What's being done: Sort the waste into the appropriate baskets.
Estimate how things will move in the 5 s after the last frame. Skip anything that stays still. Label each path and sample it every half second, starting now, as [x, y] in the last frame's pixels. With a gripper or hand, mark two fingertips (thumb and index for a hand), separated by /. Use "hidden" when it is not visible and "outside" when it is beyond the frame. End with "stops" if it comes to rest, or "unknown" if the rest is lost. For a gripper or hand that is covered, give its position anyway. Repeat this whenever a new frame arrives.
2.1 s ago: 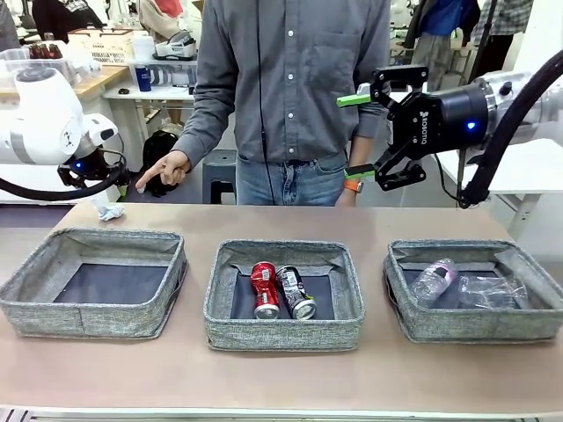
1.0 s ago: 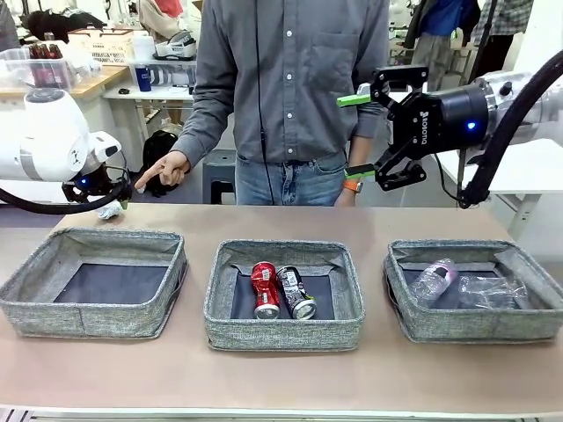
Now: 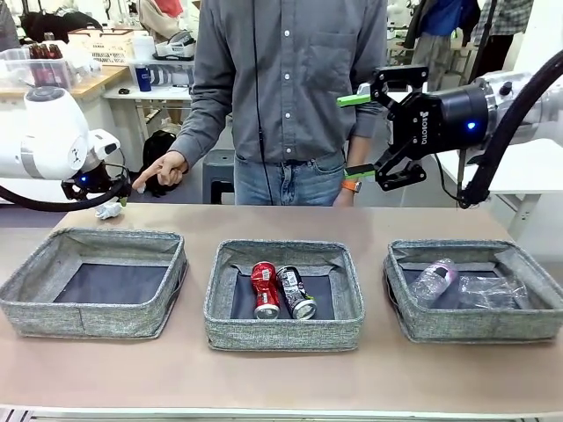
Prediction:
crumpled white paper: [107, 209] [107, 210] [107, 211] [107, 211] [92, 195] [57, 156] [52, 178] [56, 171] [148, 120] [201, 89] [246, 66]
hand on the left: [165, 178]/[133, 187] [164, 178]/[132, 187] [163, 178]/[132, 187] [163, 179]/[132, 188] [174, 186]/[150, 194] [203, 203]/[194, 207] outside outside outside outside outside
hand on the right: [332, 220]/[337, 233] [331, 220]/[336, 233] [330, 219]/[335, 232] [329, 219]/[334, 232] [324, 220]/[329, 233] [312, 220]/[318, 233] [312, 218]/[318, 231] [314, 218]/[319, 231] [322, 219]/[327, 232] [332, 222]/[337, 235] [339, 224]/[344, 237]
robot's left gripper: [121, 205]/[91, 206] [110, 209]/[106, 209] [110, 208]/[106, 208] [108, 208]/[107, 208] [99, 203]/[98, 203] [60, 148]/[58, 149] [50, 170]/[48, 170] [59, 158]/[57, 158] [161, 102]/[158, 102] [261, 59]/[259, 59] [254, 48]/[252, 48]
robot's right gripper: [344, 171]/[337, 107] [344, 171]/[337, 107] [344, 171]/[337, 107] [344, 171]/[337, 107] [344, 171]/[337, 107] [344, 171]/[337, 106] [344, 171]/[337, 106] [361, 157]/[355, 93] [495, 159]/[497, 94] [496, 155]/[498, 90] [497, 155]/[498, 90]

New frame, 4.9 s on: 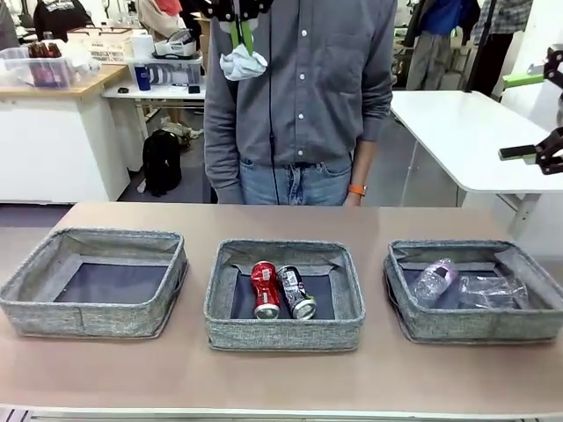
crumpled white paper: [243, 64] [257, 74] [258, 74] [258, 73] [258, 73] [258, 73] [237, 90] [186, 134] [135, 178] [99, 218] [98, 234]
hand on the left: outside outside outside outside [228, 198]/[215, 206] [191, 195]/[164, 206] [177, 202]/[141, 213] stops
robot's left gripper: [255, 48]/[253, 48] [272, 57]/[270, 57] [271, 56]/[268, 56] [271, 56]/[268, 56] [271, 56]/[268, 56] [271, 56]/[268, 56] [271, 56]/[268, 56] [252, 57]/[250, 57] [154, 140]/[152, 140] [92, 215]/[90, 215] [99, 225]/[97, 225]

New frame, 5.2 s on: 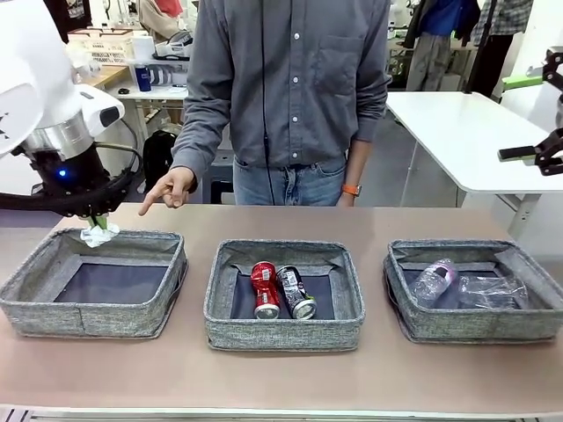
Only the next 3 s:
crumpled white paper: [99, 235] [133, 284] [121, 291] stops
hand on the left: [177, 204]/[140, 215] [177, 204]/[140, 215] [175, 204]/[139, 215] [218, 188]/[216, 195] [221, 213]/[213, 220] outside outside
hand on the right: [333, 224]/[339, 237] [333, 224]/[338, 237] [331, 224]/[336, 237] [320, 223]/[325, 236] [310, 222]/[315, 235] [313, 224]/[319, 237] [320, 226]/[325, 239]
robot's left gripper: [111, 225]/[88, 227] [119, 222]/[86, 225] [129, 215]/[70, 220] [160, 174]/[110, 200] [131, 86]/[120, 158] [127, 87]/[122, 160] [124, 85]/[119, 158]

